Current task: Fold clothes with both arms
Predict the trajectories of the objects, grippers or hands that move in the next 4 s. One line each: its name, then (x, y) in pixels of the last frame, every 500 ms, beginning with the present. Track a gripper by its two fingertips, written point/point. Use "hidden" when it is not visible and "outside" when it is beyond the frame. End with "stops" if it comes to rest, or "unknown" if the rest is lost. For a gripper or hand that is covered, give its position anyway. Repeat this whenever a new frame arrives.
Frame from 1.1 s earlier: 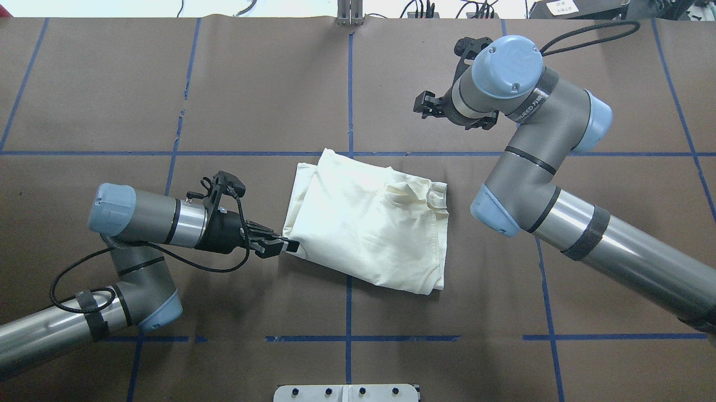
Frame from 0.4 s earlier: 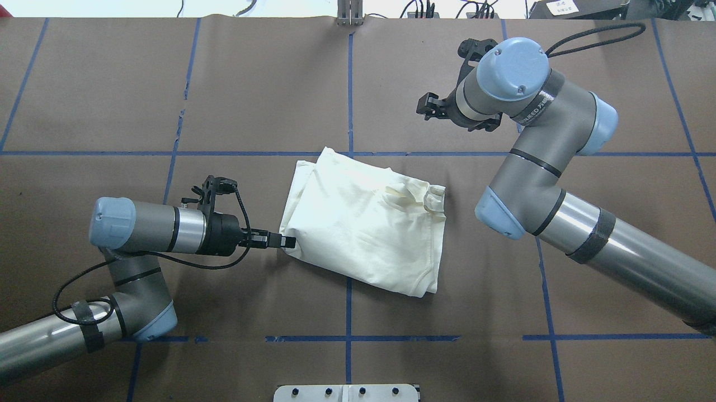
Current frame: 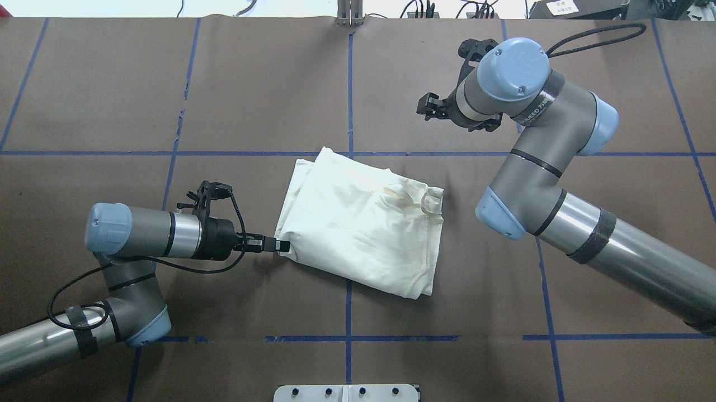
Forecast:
robot's left gripper: (286, 248)/(287, 248) (282, 247)/(288, 248) (237, 202)/(257, 205) (163, 134)/(186, 144) (53, 72)/(81, 91) outside outside outside outside
robot's right gripper: (429, 117)/(468, 127) (430, 119)/(470, 129) (451, 111)/(491, 120) (536, 96)/(580, 96) (659, 109)/(703, 104) outside outside outside outside

